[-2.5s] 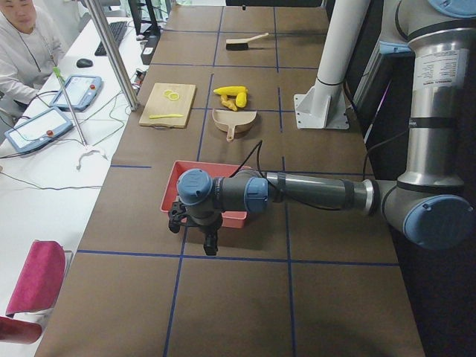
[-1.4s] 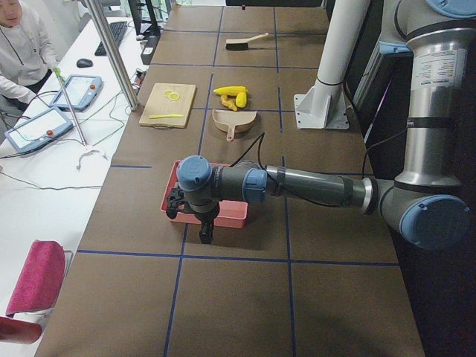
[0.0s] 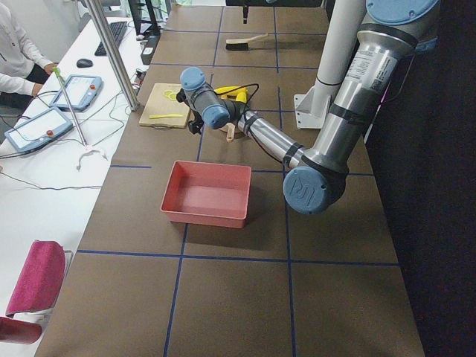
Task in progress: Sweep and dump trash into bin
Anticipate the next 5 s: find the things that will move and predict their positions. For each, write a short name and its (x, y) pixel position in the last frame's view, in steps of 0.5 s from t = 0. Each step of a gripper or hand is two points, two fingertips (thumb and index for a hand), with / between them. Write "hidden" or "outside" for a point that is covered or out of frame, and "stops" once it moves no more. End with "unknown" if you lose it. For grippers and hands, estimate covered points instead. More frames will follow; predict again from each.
hand brush with black bristles: (244, 42) (244, 42) (244, 42) (243, 42) (243, 42) (242, 47) (242, 53) (242, 58) (245, 62) (246, 67) (246, 74)
human hand on the right: (52, 70)/(57, 70) (50, 70)/(56, 70) outside outside outside outside outside (51, 54)/(56, 59) (48, 53)/(54, 58) (45, 52)/(51, 57) (43, 52)/(49, 56)
robot's left gripper: (200, 133)/(215, 120) (207, 127)/(222, 116) (212, 118)/(228, 108) (216, 115)/(232, 106) (219, 114)/(236, 107) (217, 123)/(235, 121) (218, 131)/(237, 130) (228, 134)/(246, 133) (231, 135)/(246, 134) (230, 134)/(236, 134) (228, 131)/(234, 131)
robot's right gripper: (245, 25)/(245, 19) (251, 37)/(252, 31) (257, 42)/(257, 36) (260, 46)/(259, 40) (259, 45)/(259, 43) (257, 50)/(256, 48) (259, 56)/(258, 54) (262, 61)/(261, 59) (265, 65)/(265, 63) (266, 69)/(266, 67) (265, 76)/(265, 73)

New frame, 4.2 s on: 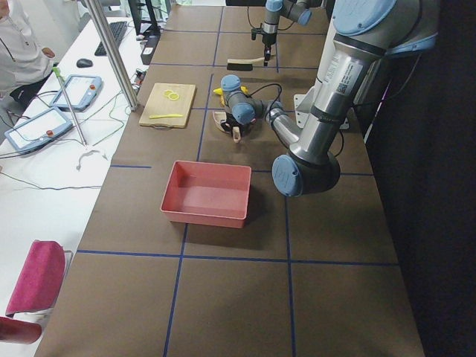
beige dustpan: (234, 123) (232, 121) (230, 119) (229, 116) (230, 111) (231, 106) (230, 106) (228, 104) (224, 98) (211, 104) (194, 117)
hand brush with black bristles: (245, 63) (246, 70) (246, 76) (247, 83) (248, 86) (248, 88) (247, 87) (244, 80) (236, 58) (231, 44) (226, 34)
yellow corn cob: (231, 91) (231, 91) (231, 91) (231, 91) (229, 94) (226, 97) (226, 97) (225, 95) (221, 88) (208, 93) (191, 105)
tan ginger root: (228, 103) hidden hidden hidden hidden (224, 104) (223, 104) (221, 101) (217, 95) (205, 102) (188, 115)
robot's left gripper: (232, 135)/(243, 135) (229, 132)/(235, 132) (227, 131)/(233, 131) (227, 127)/(233, 127) (228, 123)/(234, 122) (231, 118)/(237, 117) (232, 118)/(238, 117) (231, 116)/(237, 115) (229, 110)/(235, 110) (221, 105)/(227, 103) (204, 118)/(211, 115)
robot's right gripper: (266, 66)/(266, 64) (266, 71)/(266, 69) (265, 78)/(265, 76) (267, 84)/(267, 82) (268, 92)/(268, 89) (267, 98)/(267, 95) (267, 97)/(267, 94) (264, 81)/(265, 78) (257, 60)/(258, 58) (253, 47)/(253, 45) (248, 38)/(248, 36)

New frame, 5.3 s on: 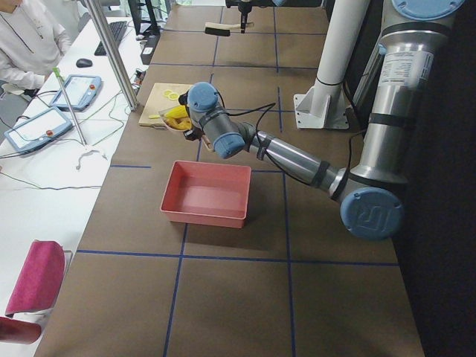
beige dustpan: (184, 125) (177, 153) (171, 180) (171, 190) (174, 169) (176, 147) (188, 132) (213, 127) (237, 122) (240, 123) (241, 124)
hand brush with black bristles: (224, 28) (222, 28) (221, 28) (219, 30) (219, 30) (218, 31) (218, 32) (218, 35) (219, 37) (232, 40) (242, 42)
yellow corn cob: (181, 112) (175, 139) (171, 164) (196, 181) (206, 182) (215, 181) (220, 181) stops
yellow oval toy vegetable: hidden hidden (180, 175) (193, 191) (191, 192) (188, 191) stops
tan ginger root: (178, 123) (170, 149) (162, 173) hidden hidden hidden (195, 182) stops
robot's left gripper: (200, 138)/(207, 135) (195, 176)/(203, 174) (179, 197)/(188, 197) (161, 203)/(170, 207) (150, 203)/(158, 208) (165, 176)/(174, 179) (192, 142)/(200, 143) (229, 138)/(235, 138) (234, 135)/(240, 136) (234, 134)/(243, 135) (220, 128)/(238, 130)
robot's right gripper: (243, 34)/(244, 32) (240, 32)/(240, 29) (239, 33)/(240, 31) (238, 35)/(238, 32) (236, 37)/(237, 34) (236, 37)/(237, 34) (235, 38)/(236, 36) (236, 41)/(236, 38) (237, 42)/(237, 40) (249, 43)/(249, 41) (259, 44)/(260, 42)

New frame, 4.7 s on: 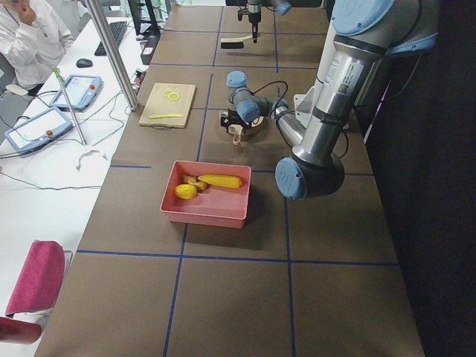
hand brush with black bristles: (238, 42) (245, 42) (250, 43) stops
human hand on the left: (17, 10)/(21, 1) (18, 10)/(23, 2) (19, 10)/(24, 3) (19, 10)/(23, 2) (29, 19)/(33, 11) (55, 41)/(60, 35) (81, 63)/(87, 59) (84, 66)/(91, 62) stops
human hand on the right: outside outside outside outside outside outside outside outside outside (60, 48)/(64, 54) (89, 37)/(95, 40)
robot's left gripper: (230, 132)/(243, 133) (209, 126)/(228, 128) (193, 133)/(212, 134) (175, 157)/(197, 155) (163, 209)/(185, 198) (179, 254)/(191, 230) (193, 245)/(197, 218) (200, 244)/(203, 217) (210, 255)/(214, 227) (214, 260)/(217, 233) (213, 261)/(217, 234)
robot's right gripper: (255, 44)/(255, 42) (263, 43)/(263, 41) (267, 43)/(267, 41) (269, 45)/(269, 42) (260, 32)/(261, 26) (253, 17)/(256, 12) (250, 11)/(251, 5) (247, 11)/(248, 5) (242, 14)/(243, 8) stops

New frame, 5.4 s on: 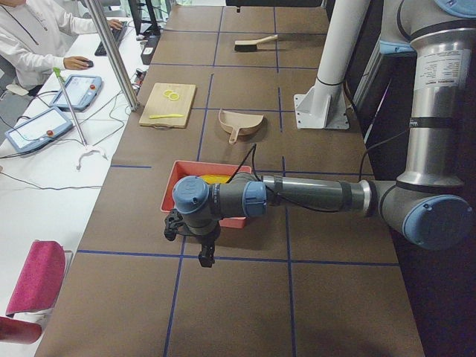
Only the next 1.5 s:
human hand on the right: (114, 28)/(121, 28) (84, 37)/(86, 39) (54, 46)/(51, 50) (39, 51)/(33, 55)

